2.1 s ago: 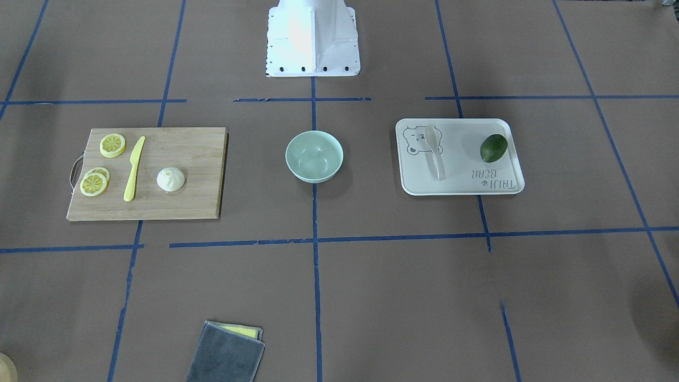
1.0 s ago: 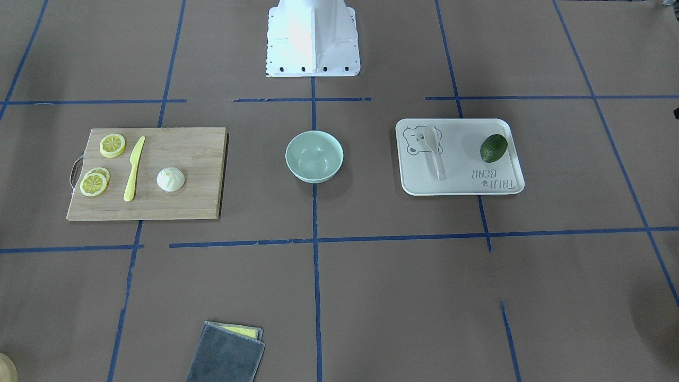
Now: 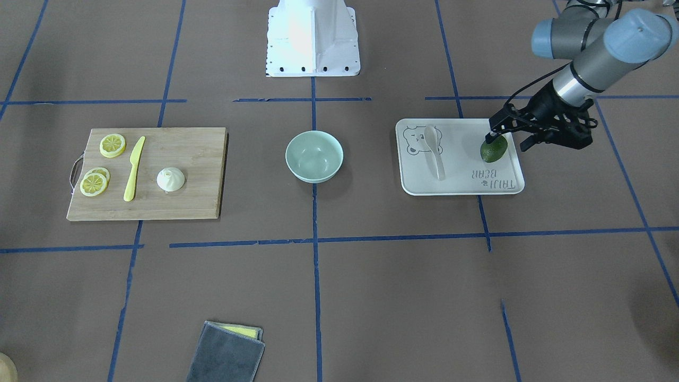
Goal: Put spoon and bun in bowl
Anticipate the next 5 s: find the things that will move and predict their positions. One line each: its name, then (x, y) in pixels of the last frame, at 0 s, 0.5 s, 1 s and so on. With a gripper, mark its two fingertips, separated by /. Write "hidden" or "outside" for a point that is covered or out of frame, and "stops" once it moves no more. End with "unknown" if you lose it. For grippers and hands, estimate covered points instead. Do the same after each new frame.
white spoon: (434, 151) (434, 151) (434, 151) (434, 151) (428, 150) (366, 147) (326, 150) (318, 160) (315, 165) stops
robot's left gripper: (522, 148)/(490, 140) (470, 157)/(436, 153) (453, 162)/(423, 160) (444, 163)/(432, 162) (431, 159)/(429, 159) (366, 149)/(364, 149) (321, 157)/(319, 157) (317, 168)/(314, 168) (327, 176)/(309, 174) (359, 168)/(340, 164) (406, 160)/(386, 155)
robot's right gripper: outside outside outside outside outside outside outside outside outside (17, 123)/outside (111, 149)/(75, 157)

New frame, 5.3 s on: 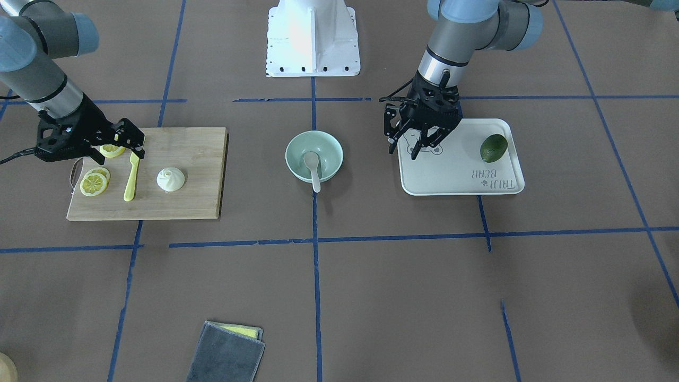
white bun: (170, 179) (170, 179) (170, 179) (170, 179) (171, 179) (199, 171) (251, 157) (302, 143) (320, 146) (327, 154) (325, 157)
robot's left gripper: (412, 158)/(392, 152) (413, 157)/(392, 152) (413, 157)/(391, 152) (414, 157)/(391, 151) (414, 158)/(391, 152) (415, 157)/(392, 151) (450, 158)/(426, 151) (481, 163)/(455, 156) (483, 164)/(456, 157) (485, 166)/(458, 159) (501, 164)/(473, 157)
robot's right gripper: (142, 156)/(105, 161) (177, 164)/(144, 168) (182, 169)/(151, 172) (187, 178)/(156, 180) (183, 181)/(162, 183) (186, 178)/(173, 179) (245, 162)/(232, 163) (317, 142)/(304, 143) (328, 146)/(312, 146) (330, 147)/(300, 147) (293, 153)/(261, 153)

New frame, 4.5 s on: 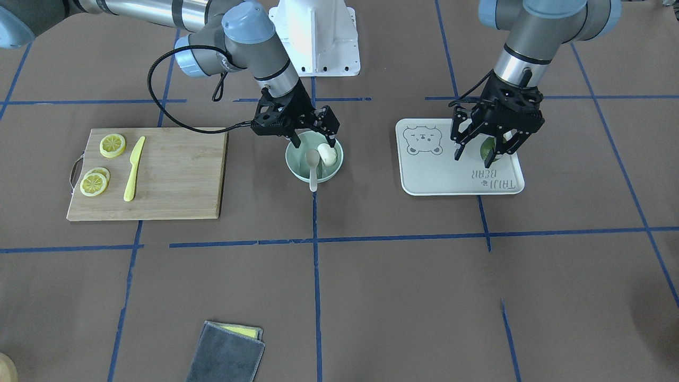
robot's left gripper: (485, 165)/(457, 158) (499, 164)/(471, 157) (567, 168)/(538, 159) outside/(646, 165) outside outside/(674, 124) outside/(668, 117) outside/(667, 116) outside/(672, 125) outside/(678, 126) outside
robot's right gripper: (330, 147)/(301, 147) (299, 152)/(267, 152) (179, 168)/(144, 171) (49, 158)/(8, 164) outside outside outside outside outside outside outside

